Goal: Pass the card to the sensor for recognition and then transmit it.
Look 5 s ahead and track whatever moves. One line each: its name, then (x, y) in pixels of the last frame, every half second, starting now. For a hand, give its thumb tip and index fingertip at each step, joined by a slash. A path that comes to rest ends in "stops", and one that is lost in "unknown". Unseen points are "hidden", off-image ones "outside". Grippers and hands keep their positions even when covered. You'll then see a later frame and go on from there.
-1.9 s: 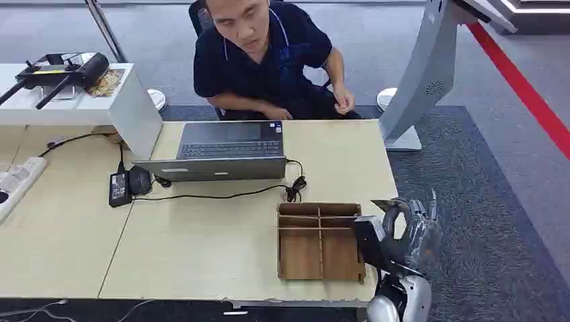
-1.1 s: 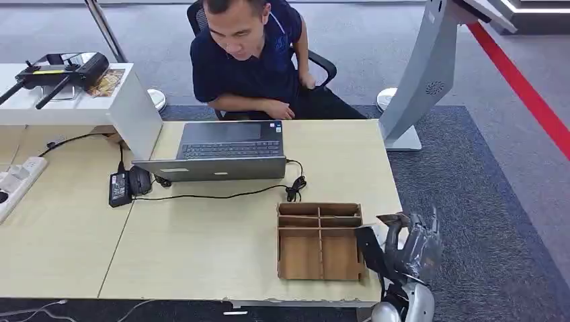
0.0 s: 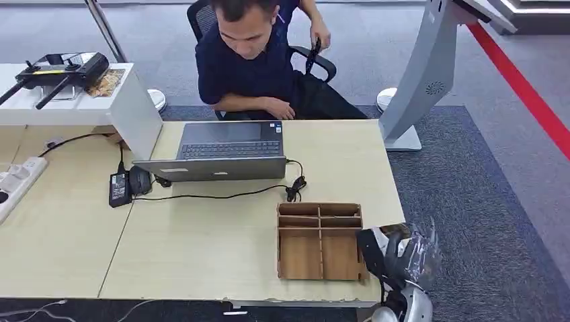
gold and dark card: (395, 231) (392, 235) (390, 236) (387, 229) (384, 213) (382, 201) (381, 192) (376, 186) (337, 128) (297, 94) (278, 95)
black smartphone: (313, 56) (309, 80) (306, 96) (303, 101) (304, 98) (310, 89) (314, 95) (314, 96) (322, 85) (319, 82) hidden
five-fingered robot hand: (398, 234)/(403, 225) (395, 238)/(401, 229) (392, 240)/(398, 231) (391, 232)/(395, 222) (390, 216)/(391, 207) (389, 205)/(389, 196) (385, 196)/(385, 187) (375, 191)/(379, 181) (356, 193)/(389, 167) (343, 197)/(393, 160) (343, 198)/(393, 161)
human hand on the left: (289, 105)/(295, 115) (290, 106)/(295, 115) (291, 104)/(297, 113) (291, 104)/(298, 111) (289, 101)/(295, 110) (306, 113)/(309, 121) (348, 163)/(347, 171) (360, 180)/(357, 188) (325, 122)/(325, 130) (289, 90)/(290, 98) (271, 93)/(272, 100)
human hand on the right: (313, 46)/(320, 51) (316, 73)/(307, 85) (316, 89)/(299, 106) (311, 92)/(295, 109) (308, 90)/(295, 105) (316, 85)/(299, 96) (326, 94)/(306, 102) (329, 95)/(308, 102) (324, 83)/(322, 90) (311, 78)/(321, 85) (296, 82)/(304, 87)

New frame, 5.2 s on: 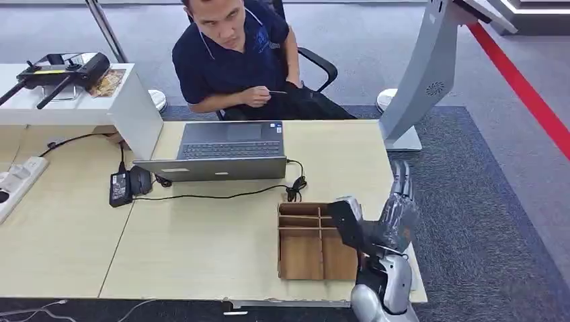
gold and dark card: (276, 92) (281, 99) (295, 87) (292, 93) hidden hidden hidden hidden hidden hidden hidden
five-fingered robot hand: (346, 198)/(396, 162) (362, 201)/(397, 155) (352, 212)/(370, 159) (353, 219)/(362, 163) (335, 232)/(341, 175) (321, 235)/(333, 180) (321, 234)/(333, 181) (327, 233)/(339, 182) (330, 233)/(345, 181) stops
human hand on the left: (269, 91)/(270, 97) (273, 97)/(273, 103) (289, 89)/(289, 96) (293, 91)/(295, 96) (290, 88)/(292, 94) (289, 77)/(292, 88) (293, 78)/(294, 88) stops
human hand on the right: (290, 84)/(298, 88) (297, 78)/(304, 81) (295, 85)/(288, 91) (294, 88)/(294, 95) (289, 84)/(286, 93) (288, 82)/(285, 90) stops

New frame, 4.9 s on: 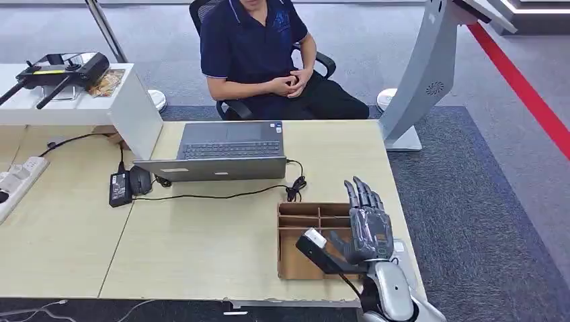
five-fingered robot hand: (331, 232)/(346, 181) (333, 232)/(346, 181) (333, 232)/(346, 181) (335, 229)/(347, 181) (337, 226)/(347, 181) (338, 227)/(347, 183) (340, 229)/(347, 189) (342, 228)/(347, 194) (343, 227)/(347, 198) (347, 226)/(349, 203) (352, 226)/(351, 209)
human hand on the left: (294, 78)/(295, 88) (294, 78)/(295, 88) (291, 79)/(293, 89) (301, 89)/(301, 98) stops
human hand on the right: (290, 74)/(289, 89) (290, 74)/(289, 89) (288, 75)/(286, 90) (300, 85)/(297, 99) stops

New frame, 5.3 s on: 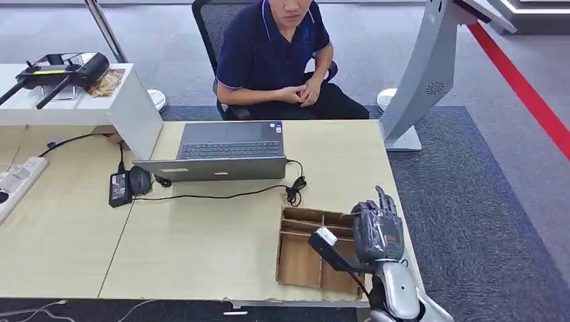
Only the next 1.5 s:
five-fingered robot hand: (355, 225)/(353, 213) (360, 220)/(356, 205) (362, 214)/(358, 197) (361, 213)/(357, 196)
human hand on the right: (303, 86)/(299, 100) (301, 86)/(299, 100) (294, 67)/(292, 72) (288, 39)/(282, 31)

